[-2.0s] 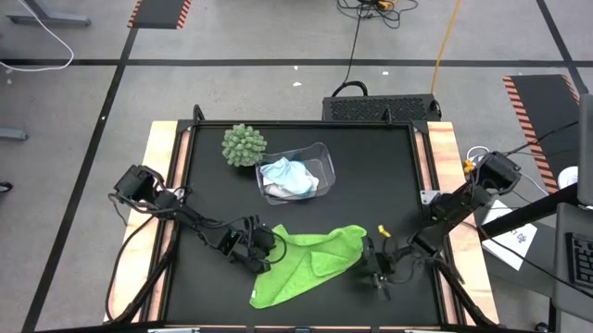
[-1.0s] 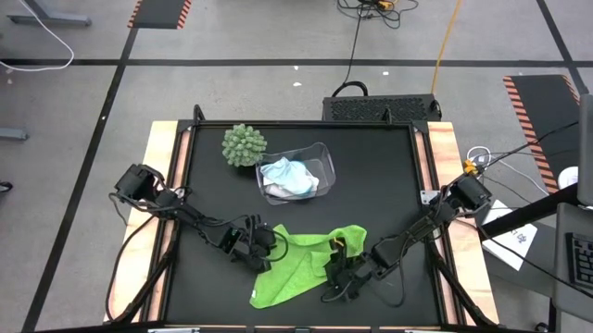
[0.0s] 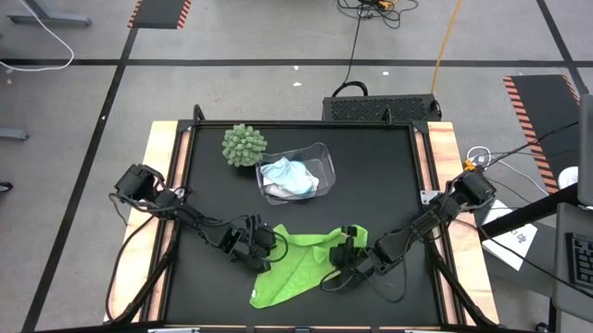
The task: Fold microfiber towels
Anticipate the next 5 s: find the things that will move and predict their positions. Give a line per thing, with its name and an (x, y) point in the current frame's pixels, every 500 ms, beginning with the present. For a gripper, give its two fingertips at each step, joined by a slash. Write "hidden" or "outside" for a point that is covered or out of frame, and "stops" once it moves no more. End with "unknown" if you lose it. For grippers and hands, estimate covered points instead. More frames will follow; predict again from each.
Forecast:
green microfiber towel: (302, 262) (305, 255) (307, 245) stops
left gripper: (274, 246)/(274, 249) (273, 244)/(273, 247) (271, 246)/(271, 249) (268, 254)/(267, 257) (262, 267)/(261, 269) (257, 275)/(254, 278) (251, 276)/(245, 282) (250, 277)/(245, 283) (249, 273)/(246, 285) (257, 264)/(260, 277) (260, 268)/(261, 274)
right gripper: (331, 255)/(333, 253) (348, 241)/(349, 238) (353, 239)/(354, 236) (354, 242)/(355, 239) (353, 247)/(354, 244) (352, 251)/(353, 248) (353, 252)/(354, 248) (355, 254)/(356, 251) (355, 254)/(356, 251) (352, 257)/(353, 254) (349, 260)/(350, 257)

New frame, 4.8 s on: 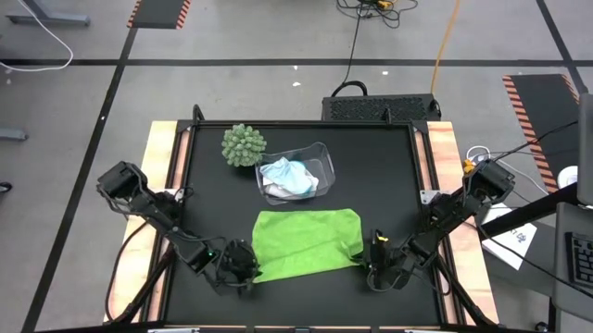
green microfiber towel: (306, 243) (306, 243) (305, 243) (305, 239) (307, 234) stops
left gripper: (260, 265)/(262, 274) (259, 271)/(259, 274) (264, 261)/(264, 264) (260, 242)/(260, 244) (266, 218)/(266, 221) (272, 207)/(272, 210) (280, 201)/(280, 204) (278, 201)/(278, 207) (263, 207)/(261, 224) (255, 231)/(253, 245) (251, 236)/(249, 248)
right gripper: (349, 260)/(350, 257) (349, 260)/(350, 257) (345, 264)/(346, 261) (347, 259)/(348, 256) (349, 254)/(350, 251) (353, 248)/(354, 246) (355, 240)/(356, 237) (354, 241)/(358, 234) (349, 244)/(353, 231) (345, 245)/(351, 232) (338, 247)/(351, 234)

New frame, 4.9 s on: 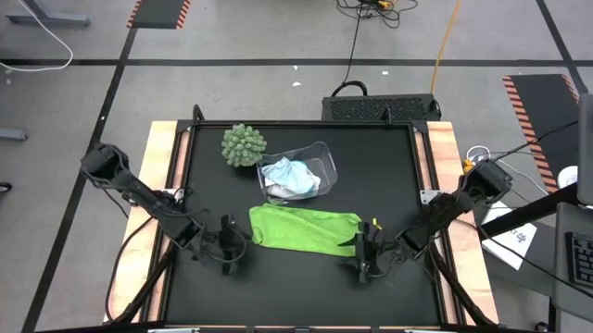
green microfiber towel: (306, 230) (306, 230) (306, 230) (305, 229) (303, 232) (305, 239) (308, 246) stops
left gripper: (250, 236)/(247, 249) (255, 235)/(257, 244) (256, 237)/(260, 242) (251, 239)/(252, 243) (245, 238)/(245, 245) (244, 241)/(243, 249) stops
right gripper: (337, 245)/(352, 233) (339, 252)/(345, 240) (340, 256)/(341, 244) (340, 255)/(341, 244) (339, 258)/(340, 247) (340, 270)/(341, 258) (343, 278)/(341, 266) (349, 265)/(349, 254) (356, 252)/(356, 242) (357, 246)/(358, 238) (357, 243)/(358, 237)

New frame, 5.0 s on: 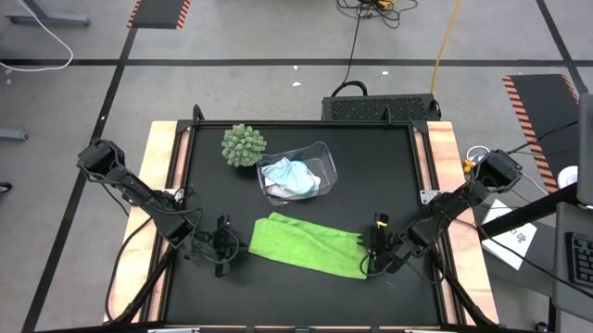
left gripper: (249, 245)/(247, 250) (249, 245)/(247, 250) (248, 245)/(247, 250) (248, 245)/(246, 250) (248, 245)/(247, 249) (251, 244)/(249, 249) (259, 249)/(258, 256) (263, 251)/(261, 260) (266, 253)/(264, 263) (267, 256)/(265, 270) (268, 248)/(266, 256)
right gripper: (357, 243)/(358, 237) (361, 242)/(362, 236) (364, 240)/(365, 236) (366, 243)/(367, 237) (363, 245)/(366, 236) (347, 241)/(353, 228) (334, 243)/(338, 230) stops

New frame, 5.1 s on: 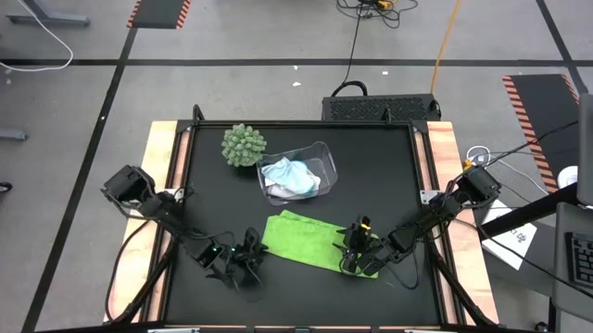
green microfiber towel: (320, 244) (320, 244) (320, 243) (322, 244) (330, 249) (336, 251) (340, 251) (345, 251) (346, 253) (346, 256) (346, 259)
left gripper: (268, 246)/(266, 253) (271, 245)/(269, 252) (274, 243)/(274, 249) (285, 244)/(285, 247) (303, 249)/(303, 252) (319, 254)/(319, 257) (334, 257)/(334, 260) (354, 254)/(354, 257) (357, 248)/(359, 261) (337, 240)/(339, 254) (312, 230)/(314, 244)
right gripper: (332, 243)/(336, 231) (332, 243)/(336, 231) (332, 243)/(336, 231) (332, 243)/(336, 231) (330, 245)/(334, 233) (330, 248)/(334, 235) (338, 247)/(341, 237) (350, 248)/(352, 238) (356, 248)/(356, 238) (358, 253)/(357, 245) (359, 260)/(358, 252)

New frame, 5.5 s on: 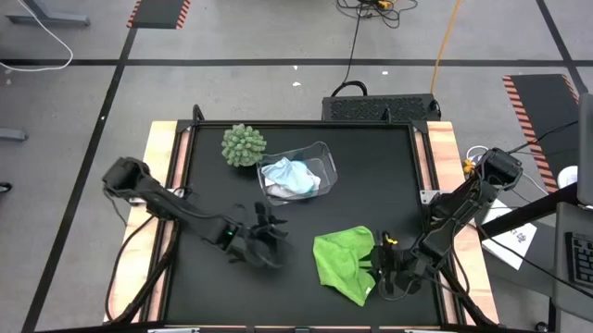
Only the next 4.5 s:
green microfiber towel: (346, 262) (346, 262) (346, 262) (346, 262) (346, 262) (346, 262) (347, 258) (348, 253) (350, 251) (351, 249)
left gripper: (287, 221)/(288, 234) (283, 224)/(283, 237) (278, 226)/(277, 239) (277, 228)/(276, 241) (276, 229)/(275, 242) (275, 230)/(274, 243) stops
right gripper: (359, 267)/(359, 260) (360, 274)/(361, 267) (360, 281)/(364, 273) (362, 282)/(365, 275) (363, 282)/(365, 275) (365, 282)/(366, 275) (368, 269)/(369, 263) (371, 253)/(372, 247) (370, 246)/(371, 239) (368, 239)/(369, 228)

